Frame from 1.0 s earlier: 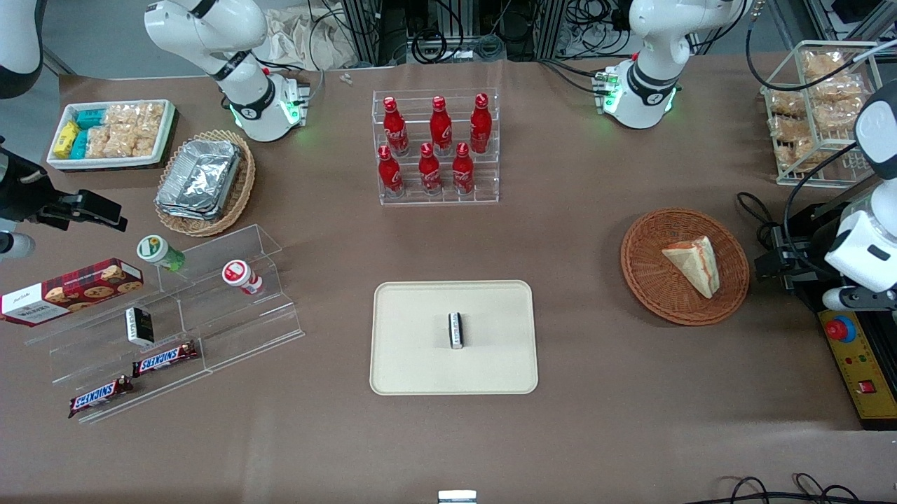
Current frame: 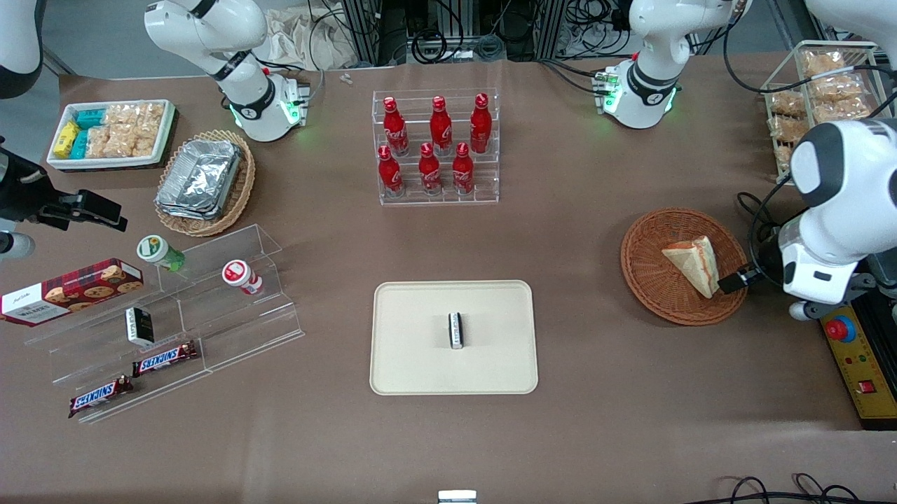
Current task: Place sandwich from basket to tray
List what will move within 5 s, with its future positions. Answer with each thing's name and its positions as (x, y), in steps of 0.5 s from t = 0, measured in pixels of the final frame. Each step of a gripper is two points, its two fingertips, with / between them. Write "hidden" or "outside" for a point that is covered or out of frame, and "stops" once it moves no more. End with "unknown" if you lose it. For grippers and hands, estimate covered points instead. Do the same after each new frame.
triangular sandwich: (695, 263) (695, 263) (695, 263) (695, 263) (695, 263) (695, 264) (694, 267) (703, 268) (690, 285) (584, 330) hidden
gripper: (723, 288)/(760, 267) (699, 282)/(728, 259) (698, 274)/(726, 250) (705, 274)/(730, 249) (696, 275)/(720, 250) (683, 278)/(706, 253) (682, 273)/(693, 261) (702, 262)/(708, 257) (697, 279)/(706, 275) (579, 323)/(588, 322) (520, 346)/(528, 346)

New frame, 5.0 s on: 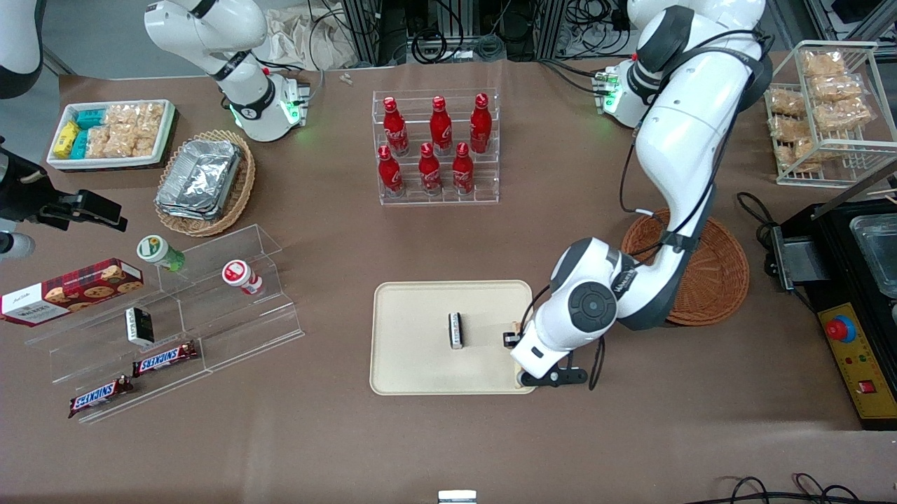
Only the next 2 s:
gripper: (521, 346)/(529, 346) (515, 341)/(523, 341) (507, 341)/(529, 340) (554, 346)/(596, 336) (700, 306)/(745, 290)

